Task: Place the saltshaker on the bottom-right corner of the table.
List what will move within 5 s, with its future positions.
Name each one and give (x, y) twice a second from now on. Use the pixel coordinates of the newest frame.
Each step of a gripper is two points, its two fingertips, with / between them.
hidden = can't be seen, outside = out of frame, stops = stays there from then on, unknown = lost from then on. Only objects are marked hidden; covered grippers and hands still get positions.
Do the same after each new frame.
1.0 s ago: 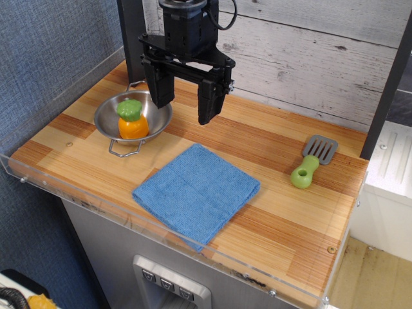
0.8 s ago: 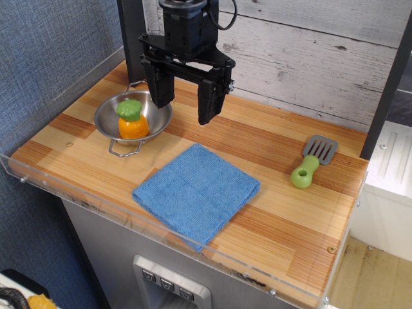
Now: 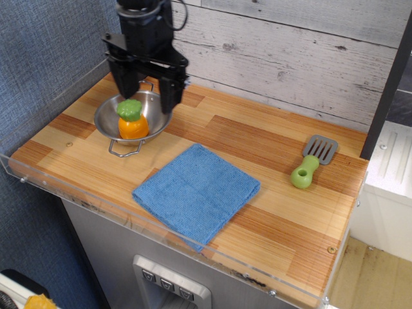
orange saltshaker with green top: (133, 121) (133, 121) (131, 120) (142, 107) (165, 91) (218, 135) (251, 213) (276, 227) (286, 225) stops
black robot gripper: (129, 96)/(167, 112) (105, 107)/(142, 122) (98, 111)/(133, 122) (114, 102)/(140, 110) (138, 87)/(160, 93) (187, 128)/(212, 141) (223, 201)/(248, 221) (248, 214)/(272, 237) (257, 214)/(282, 236) (246, 222)/(281, 248) (232, 177)/(277, 207)

